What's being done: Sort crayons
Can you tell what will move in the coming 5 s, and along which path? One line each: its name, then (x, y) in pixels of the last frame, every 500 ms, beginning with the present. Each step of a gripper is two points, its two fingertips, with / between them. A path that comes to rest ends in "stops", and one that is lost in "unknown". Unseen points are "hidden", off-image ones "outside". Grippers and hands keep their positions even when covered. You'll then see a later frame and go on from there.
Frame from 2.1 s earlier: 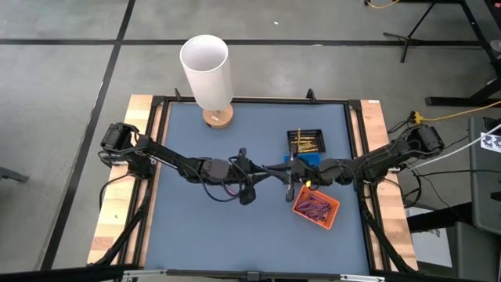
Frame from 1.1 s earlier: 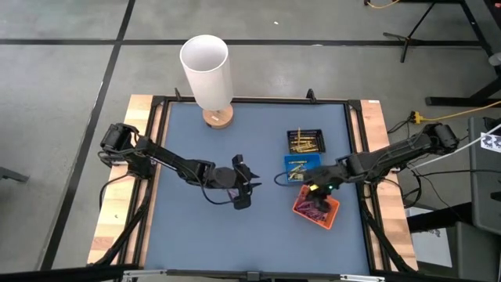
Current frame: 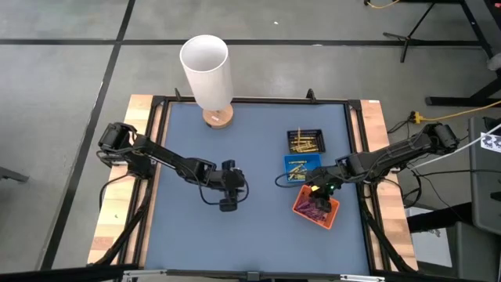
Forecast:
purple crayon: hidden hidden hidden (230, 192) (230, 192) (230, 191) (232, 190) (252, 188) (264, 185) (267, 181) (269, 178)
robot's left gripper: (244, 187)/(244, 191) (232, 189)/(232, 194) (230, 188)/(230, 192) (226, 188)/(226, 192) (224, 189)/(224, 193) (225, 189)/(225, 194) (227, 192)/(227, 192) (247, 193)/(247, 193) (266, 184)/(266, 185) (269, 180)/(268, 180) (269, 179)/(269, 179)
robot's right gripper: (309, 202)/(310, 197) (309, 202)/(310, 197) (309, 202)/(310, 197) (309, 202)/(309, 197) (309, 202)/(309, 197) (314, 210)/(313, 204) (304, 206)/(303, 200) (291, 191)/(291, 184) (281, 184)/(281, 177) (274, 180)/(273, 172) (269, 182)/(268, 174)

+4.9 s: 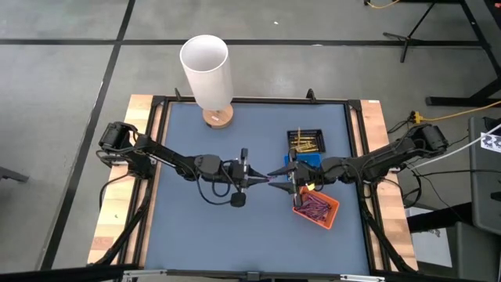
purple crayon: (269, 178) (270, 178) (280, 181) (297, 188) (312, 198) stops
robot's left gripper: (269, 179)/(269, 179) (269, 179)/(269, 180) (268, 178)/(268, 183) (267, 178)/(267, 185) (249, 157)/(249, 164) (213, 145)/(212, 153) (205, 149)/(204, 156) (203, 145)/(204, 152) (204, 148)/(204, 154) (205, 153)/(205, 159) (205, 154)/(205, 160)
robot's right gripper: (269, 183)/(268, 174) (268, 179)/(268, 178) (272, 177)/(272, 176) (294, 192)/(293, 191) (308, 197)/(308, 196) (309, 197)/(309, 196) stops

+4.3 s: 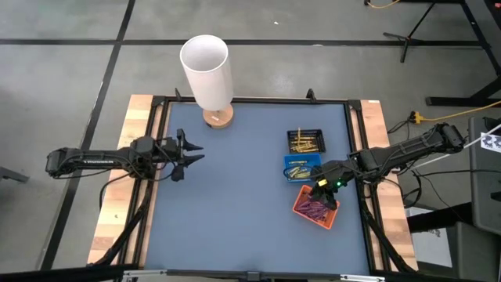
robot's left gripper: (205, 150)/(205, 156) (205, 154)/(205, 160) (205, 153)/(205, 160) (201, 155)/(200, 162) (196, 154)/(194, 161) (195, 154)/(194, 160) (196, 153)/(195, 160) (198, 151)/(198, 157) stops
robot's right gripper: (310, 201)/(310, 196) (310, 201)/(310, 196) (310, 201)/(310, 196) (309, 199)/(309, 194) (309, 199)/(309, 194) (307, 197)/(307, 191) (298, 191)/(298, 186) (290, 182)/(289, 182) (304, 176)/(304, 175) (306, 170)/(305, 169) (305, 164)/(304, 163)

